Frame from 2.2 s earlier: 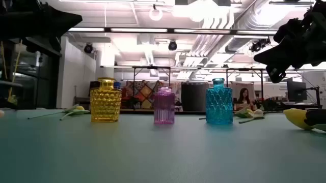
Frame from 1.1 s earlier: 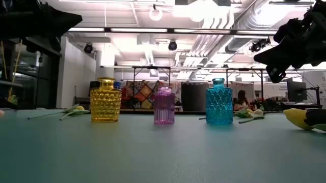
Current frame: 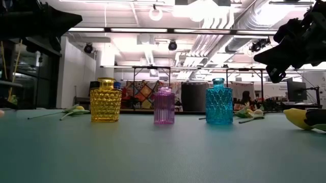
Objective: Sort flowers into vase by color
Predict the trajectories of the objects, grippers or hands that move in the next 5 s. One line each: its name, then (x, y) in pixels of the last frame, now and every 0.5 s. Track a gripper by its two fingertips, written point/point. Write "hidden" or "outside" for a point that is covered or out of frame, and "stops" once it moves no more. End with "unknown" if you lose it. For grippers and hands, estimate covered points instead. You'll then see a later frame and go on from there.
robot's right gripper: (254, 59)/(254, 59) (254, 59)/(254, 59) (254, 59)/(254, 59) (254, 59)/(254, 59) (254, 59)/(254, 59) (254, 59)/(254, 59) (254, 59)/(254, 59) (254, 60)/(254, 60) (246, 28)/(246, 28) (248, 90)/(258, 92) (251, 119)/(267, 120)

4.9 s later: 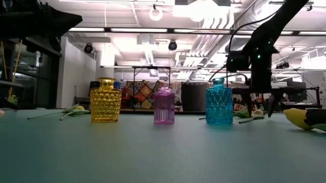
white tulip: (255, 116) (255, 116) (243, 74) (213, 27) (201, 19) (201, 20) (202, 23) (202, 33) (201, 38) stops
robot's right gripper: (252, 117)/(269, 117) (259, 122)/(263, 122) (235, 71)/(235, 71) (206, 4)/(206, 5) (196, 8)/(196, 8) (197, 12)/(197, 12) (197, 16)/(197, 16) (197, 17)/(198, 21) (217, 24)/(218, 36) (325, 31)/outside outside

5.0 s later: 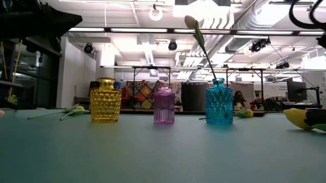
white tulip: hidden hidden hidden hidden hidden hidden (268, 38) (230, 11) (223, 25) (225, 38) (231, 44)
robot's right gripper: outside outside outside outside outside outside (258, 32)/(258, 32) (232, 2)/(232, 2) (220, 16)/(220, 16) (228, 15)/(233, 29) (320, 13)/(324, 41)

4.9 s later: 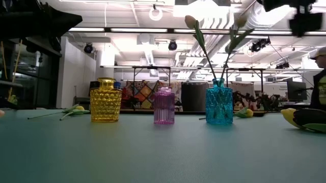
dark purple tulip: (311, 117) (311, 117) (310, 118) (308, 118) (307, 119) (286, 89) (203, 35) (161, 15) (168, 19) (169, 23) (181, 33)
robot's right gripper: (298, 9)/(302, 37) outside outside outside outside outside (166, 8)/(166, 8) (164, 0)/(164, 0) (166, 13)/(166, 13) (165, 13)/(166, 14) (176, 14)/(181, 32)

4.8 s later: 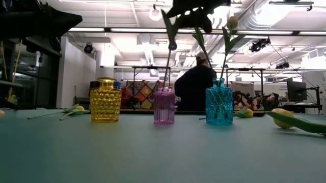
dark purple tulip: (172, 32) (194, 36) (179, 31) (169, 27) (175, 26) (159, 26) stops
yellow tulip: (299, 123) (299, 123) (299, 123) (299, 123) (299, 123) (299, 123) (299, 123) (293, 110) (283, 51) (275, 4) hidden
robot's right gripper: (168, 18)/(173, 28) (204, 12)/(207, 38) (225, 8)/(225, 37) outside/(195, 1) (297, 6)/(304, 38) outside (307, 131)/outside (320, 118)/(321, 118) (250, 25)/(250, 25) outside outside

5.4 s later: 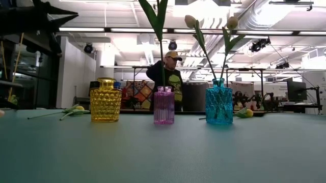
yellow tulip: hidden hidden hidden hidden hidden hidden (132, 15) (130, 15) (126, 16) (126, 19) (125, 21)
robot's left gripper: (78, 14)/(78, 14) outside outside outside outside outside outside stops
robot's right gripper: outside outside outside outside outside outside outside outside outside (130, 2)/(130, 2) (130, 2)/(130, 2)

